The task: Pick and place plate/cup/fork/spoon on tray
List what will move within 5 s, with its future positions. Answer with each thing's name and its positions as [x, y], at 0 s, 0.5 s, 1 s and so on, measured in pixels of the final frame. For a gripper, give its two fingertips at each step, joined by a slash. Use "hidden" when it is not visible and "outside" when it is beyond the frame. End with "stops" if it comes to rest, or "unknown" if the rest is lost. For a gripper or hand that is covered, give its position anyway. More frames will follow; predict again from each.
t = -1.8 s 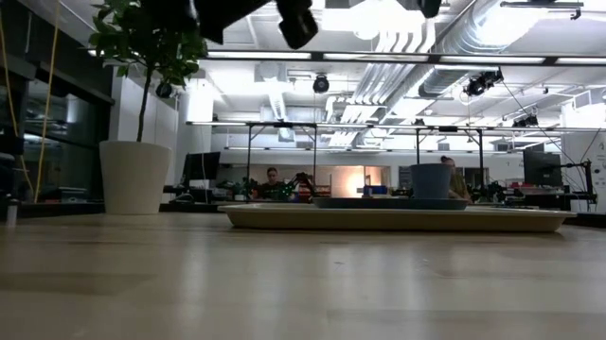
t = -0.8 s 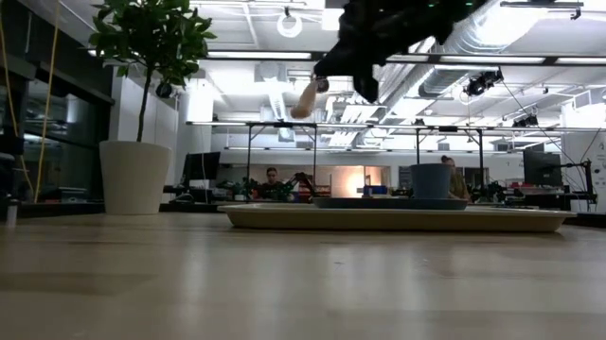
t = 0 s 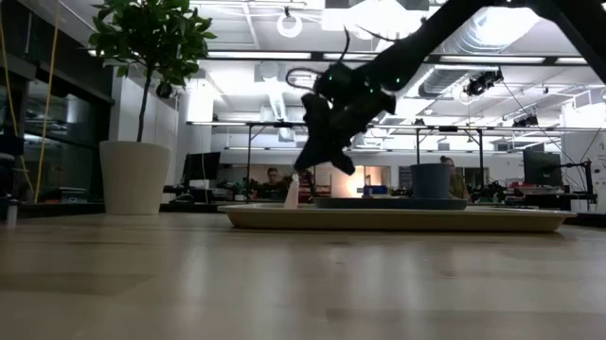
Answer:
fork with wooden handle: [293, 193] [293, 199] [294, 205] [292, 207] [289, 208] [289, 208] [287, 208] [281, 208] [275, 208] stops
robot's right gripper: [296, 167]/[296, 167] [295, 191]/[295, 191] [300, 196]/[303, 198] [298, 186]/[304, 191] [264, 175]/[264, 175] [258, 201]/[258, 201] [275, 214]/[275, 214] [268, 185]/[268, 185] [252, 173]/[252, 173] [253, 197]/[253, 197] [262, 202]/[262, 202]

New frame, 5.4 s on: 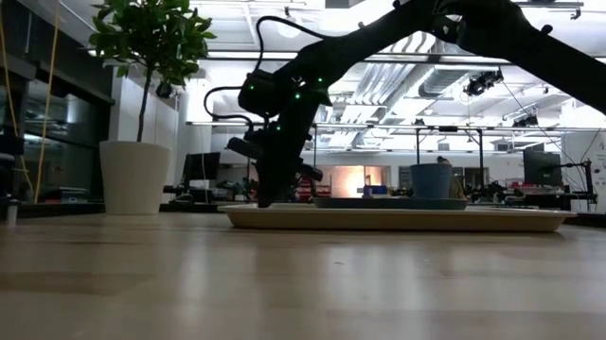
fork with wooden handle: [273, 208] [278, 208] [283, 208] stops
robot's right gripper: [264, 207]/[264, 207] [274, 214]/[274, 214] [285, 214]/[285, 214] [287, 203]/[287, 203] [264, 194]/[264, 194] [276, 200]/[276, 200] [295, 203]/[295, 203] [302, 163]/[302, 163] [288, 195]/[288, 195] [275, 199]/[275, 199] [341, 135]/[341, 135]

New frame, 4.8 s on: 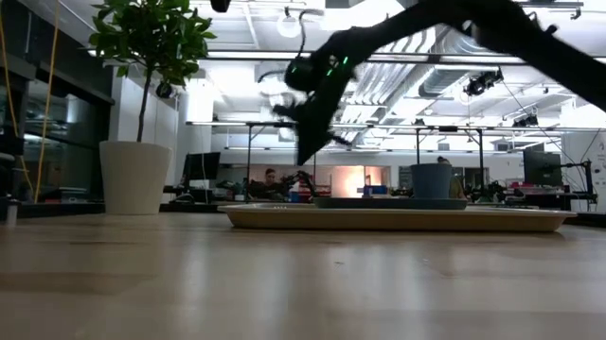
fork with wooden handle: [286, 208] [286, 208] [286, 208] [290, 208] [294, 208] [294, 208] [297, 208] [302, 208] stops
robot's left gripper: outside [265, 75]/[273, 59] [257, 193]/[257, 193] [269, 204]/[269, 204] [296, 197]/[296, 197] [276, 185]/[276, 185] [280, 201]/[280, 201] [291, 204]/[291, 204] [287, 160]/[287, 160] outside outside
robot's right gripper: [298, 165]/[298, 165] [376, 100]/[376, 100] [397, 85]/[397, 85] [382, 70]/[382, 70] [381, 69]/[381, 69] [380, 68]/[380, 68] [380, 68]/[380, 68] [380, 67]/[380, 67] [380, 68]/[380, 68] [381, 67]/[381, 67] [377, 59]/[377, 59]

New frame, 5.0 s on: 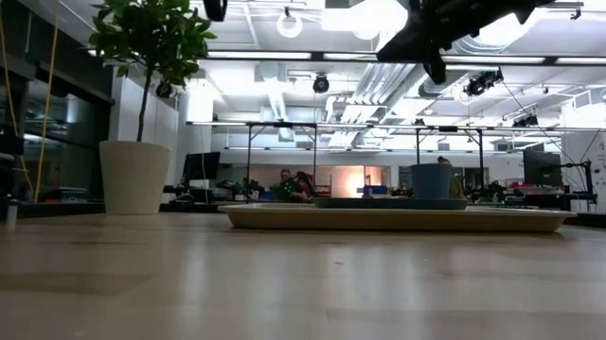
spoon with wooden handle: hidden hidden hidden hidden hidden hidden [252, 94] [261, 108] [281, 99] [328, 75] [333, 43]
robot's left gripper: outside outside outside outside outside [92, 70]/[91, 70] [249, 63]/[249, 63] [275, 106]/[275, 106] [285, 90]/[285, 90] [285, 56]/[291, 47] [273, 34]/[274, 5]
robot's right gripper: [377, 59]/[377, 59] [375, 55]/[375, 55] [376, 60]/[376, 60] [383, 73]/[383, 73] [387, 79]/[387, 79] [379, 61]/[379, 61] [323, 27]/[326, 41] [277, 77]/[293, 95] [293, 92]/[298, 96] [337, 63]/[338, 63] [342, 22]/[343, 23]

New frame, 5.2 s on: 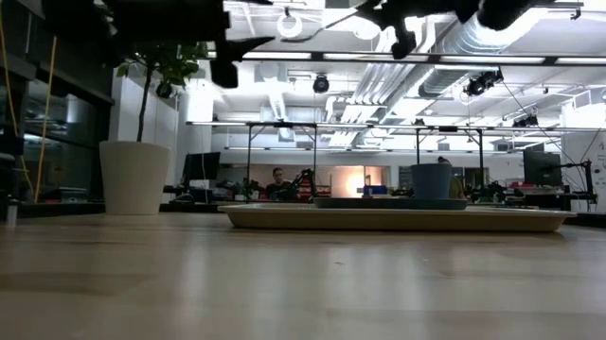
spoon with wooden handle: [325, 27] [313, 15] [301, 2] hidden hidden hidden [276, 77] [267, 176] [274, 198] [280, 206] [281, 207]
robot's left gripper: [272, 25]/outside outside [301, 10]/outside outside outside outside [288, 64]/[290, 59] [293, 172]/[296, 169] [287, 198]/[292, 195] [285, 199]/[290, 196] [288, 181]/[289, 180]
robot's right gripper: [353, 9]/[353, 10] outside outside outside outside/[338, 8] [349, 3]/[362, 26] [402, 37]/[415, 57] [398, 42]/[412, 63] [387, 60]/[403, 79] stops

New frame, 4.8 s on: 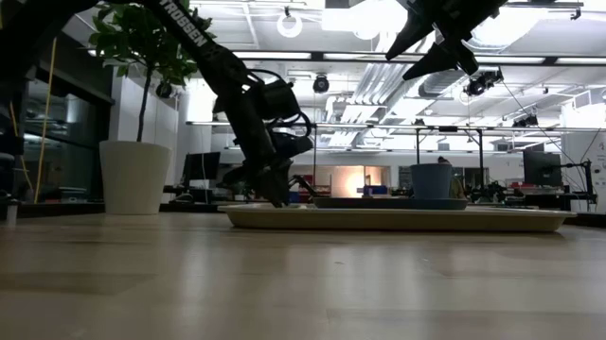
robot's left gripper: [282, 198]/[287, 196] [295, 191]/[295, 191] [294, 195]/[294, 195] [284, 205]/[284, 205] [279, 206]/[279, 206] [287, 177]/[287, 177] outside outside outside outside outside
robot's right gripper: [387, 60]/[402, 79] [388, 61]/[403, 79] [388, 61]/[404, 79] [387, 61]/[404, 79] [388, 61]/[404, 79] [388, 62]/[404, 79] [387, 59]/[399, 73] [371, 8]/[371, 9] outside outside outside

